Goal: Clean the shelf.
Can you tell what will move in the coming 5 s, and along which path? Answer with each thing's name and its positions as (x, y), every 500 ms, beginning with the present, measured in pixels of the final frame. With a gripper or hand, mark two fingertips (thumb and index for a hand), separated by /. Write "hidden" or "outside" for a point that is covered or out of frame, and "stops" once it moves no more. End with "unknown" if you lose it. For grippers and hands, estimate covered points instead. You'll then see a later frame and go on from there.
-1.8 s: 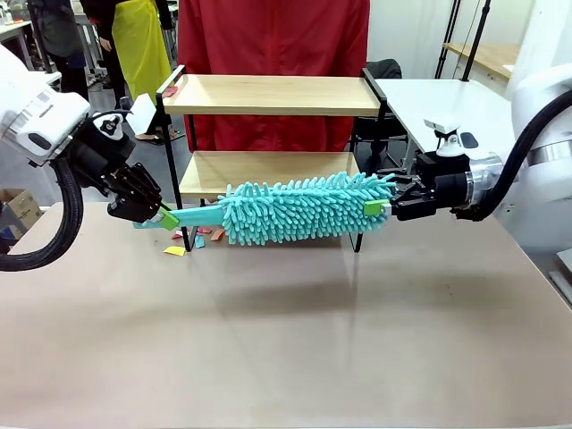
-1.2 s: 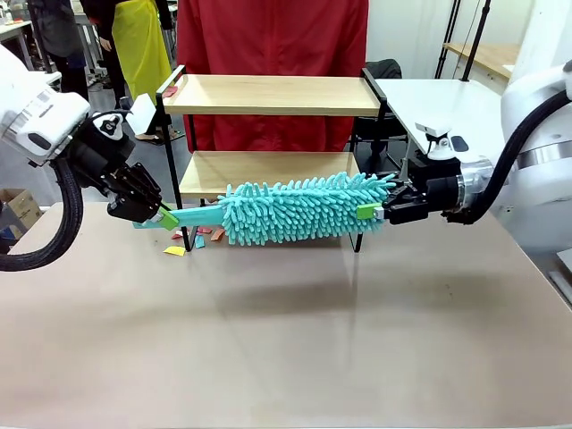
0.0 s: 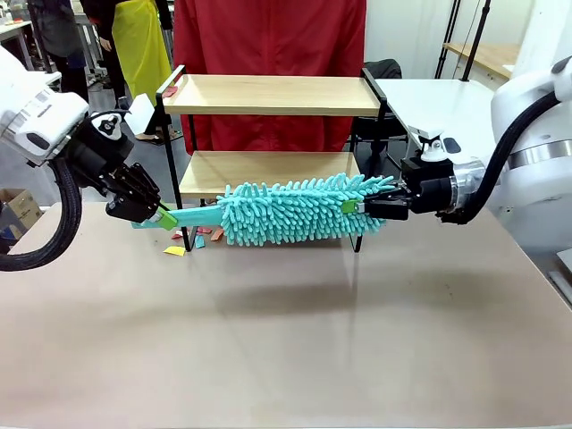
turquoise microfiber duster: (276, 212) (276, 214) (276, 214) (281, 205) (289, 181) (298, 156) (347, 97) (430, 43) (490, 53) (505, 87) (497, 145)
robot's left gripper: (174, 225)/(175, 221) (171, 227)/(174, 217) (166, 216)/(173, 190) (94, 166)/(106, 140) (33, 166)/(51, 139) (40, 168)/(59, 140) stops
robot's right gripper: (336, 203)/(339, 208) (336, 204)/(338, 208) (338, 206)/(340, 210) (338, 206)/(340, 210) (338, 206)/(340, 210) (352, 177)/(354, 180) (405, 102)/(407, 105) (477, 65)/(475, 66) (535, 69)/(531, 69) (541, 97)/(535, 96) (524, 159)/(518, 158)

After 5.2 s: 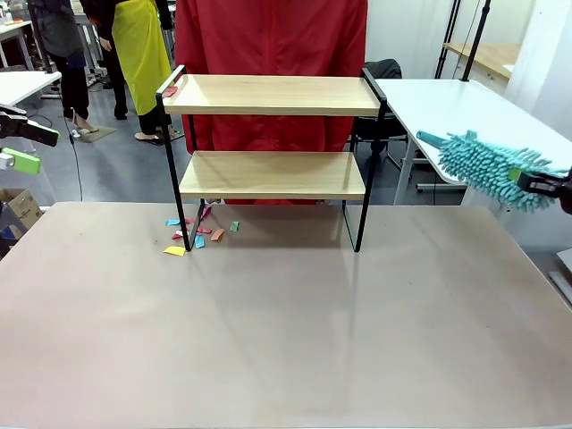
human hand: outside outside outside (430, 157)/(413, 180) (458, 135)/(434, 162) (460, 134)/(432, 160) (459, 131)/(431, 158) (461, 129)/(432, 157) (465, 130)/(436, 157) (468, 131)/(440, 158) outside
robot's right gripper: (520, 174)/(514, 173) (520, 178)/(514, 177) (520, 178)/(514, 177) (520, 178)/(514, 177) (520, 178)/(514, 177) (534, 180)/(507, 176) (533, 178)/(506, 172) outside outside outside outside

